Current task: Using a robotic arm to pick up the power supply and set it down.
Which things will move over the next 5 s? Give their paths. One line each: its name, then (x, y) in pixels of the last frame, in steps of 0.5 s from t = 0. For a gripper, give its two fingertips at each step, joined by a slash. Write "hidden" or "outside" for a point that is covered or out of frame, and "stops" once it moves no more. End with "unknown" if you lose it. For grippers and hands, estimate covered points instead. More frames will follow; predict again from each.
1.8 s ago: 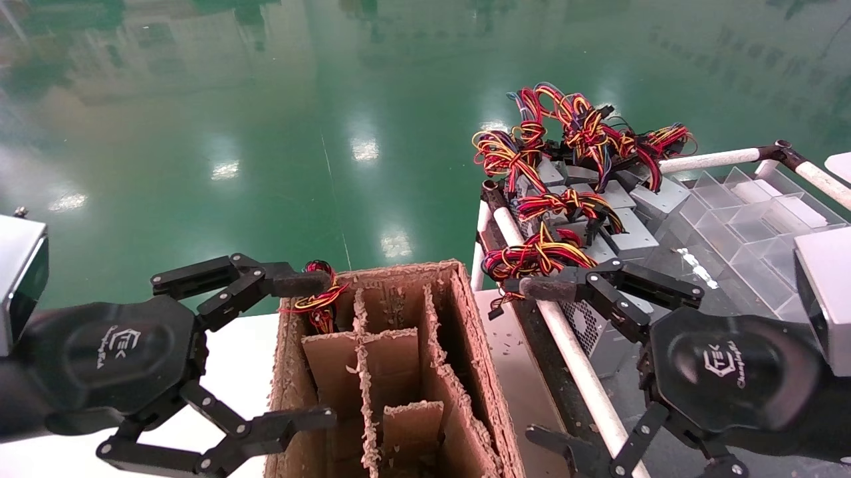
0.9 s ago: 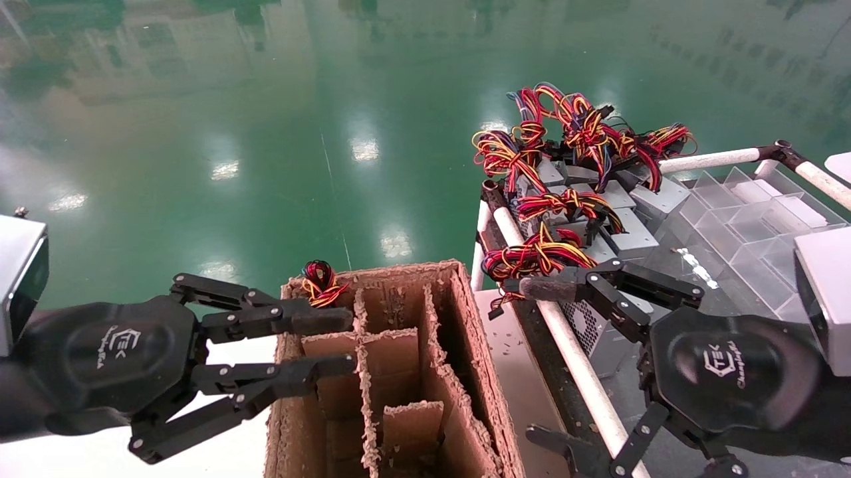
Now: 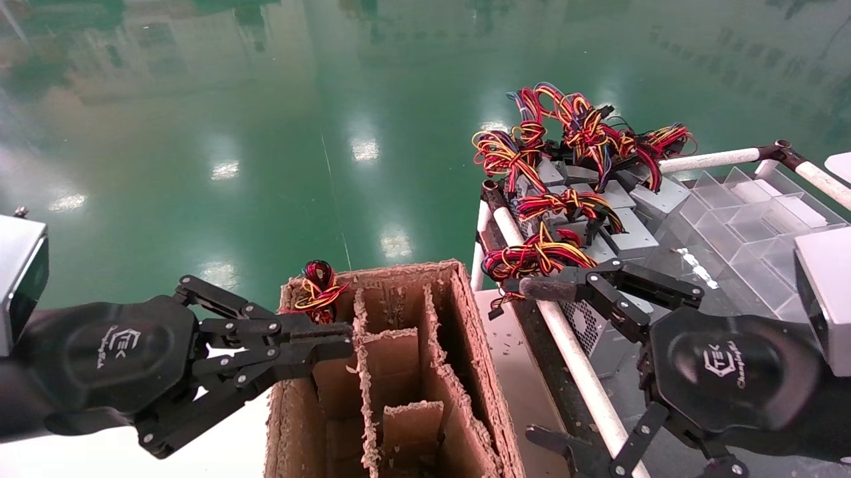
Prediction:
robot's left gripper: (353, 346)/(353, 338) (351, 360)/(351, 324) (341, 392)/(342, 299) (326, 419)/(329, 282) (322, 425)/(326, 279) stops
robot's right gripper: (513, 435)/(520, 315) (470, 370)/(491, 278) (437, 331)/(463, 256) (403, 289)/(435, 239) (342, 278)/(377, 236) (328, 289)/(363, 247) (312, 291)/(351, 252) (298, 286)/(339, 248) (293, 289)/(330, 255) (299, 288)/(322, 266) (304, 286)/(311, 279)

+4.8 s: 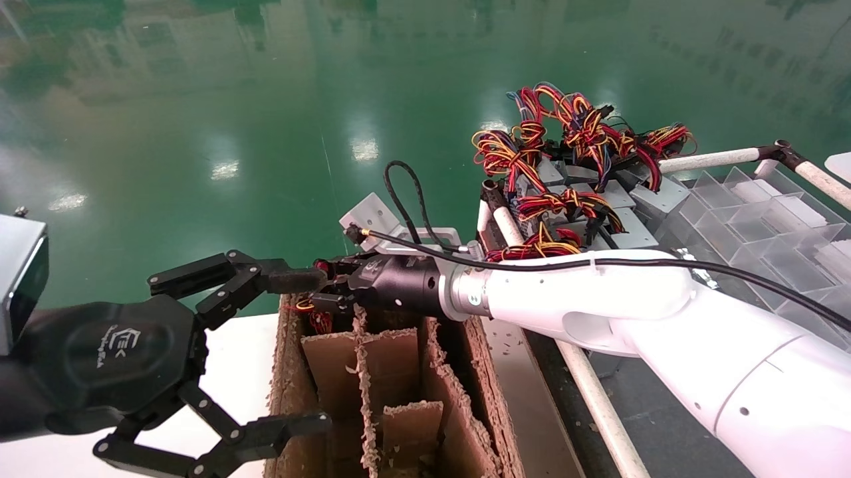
grey power supply with coloured cables: (331, 337) (332, 332) (333, 327) (338, 293) (346, 240) (424, 155) (547, 105) (677, 136) (719, 211) (687, 231) (676, 232)
robot's right gripper: (303, 287)/(315, 275) (303, 284)/(306, 281) (302, 272)/(304, 270) (309, 212)/(311, 211) (325, 95)/(327, 94) outside outside outside (800, 64)/(802, 64) (719, 117)/(721, 118) (692, 119)/(694, 120)

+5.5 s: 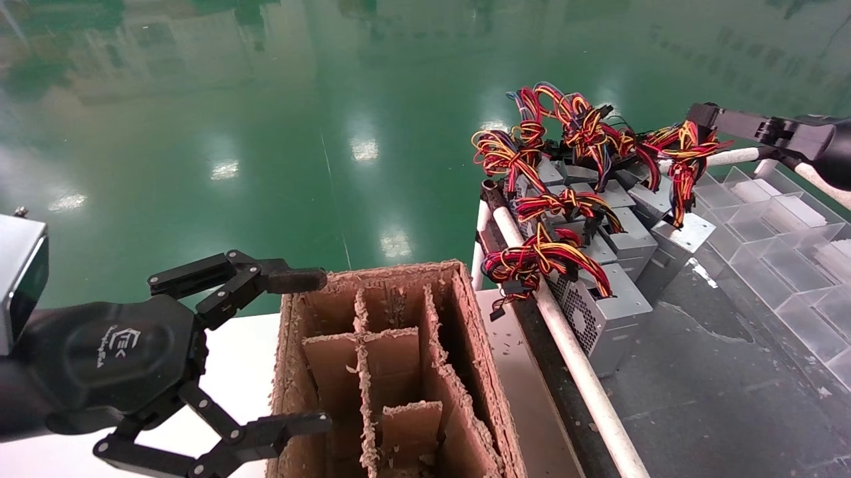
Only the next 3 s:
robot's right gripper: (692, 112)/(698, 112) (697, 87)/(718, 90) (699, 58)/(730, 58) (623, 114)/(650, 102) (567, 186)/(589, 152) (531, 294)/(547, 223) (513, 432)/(520, 312)

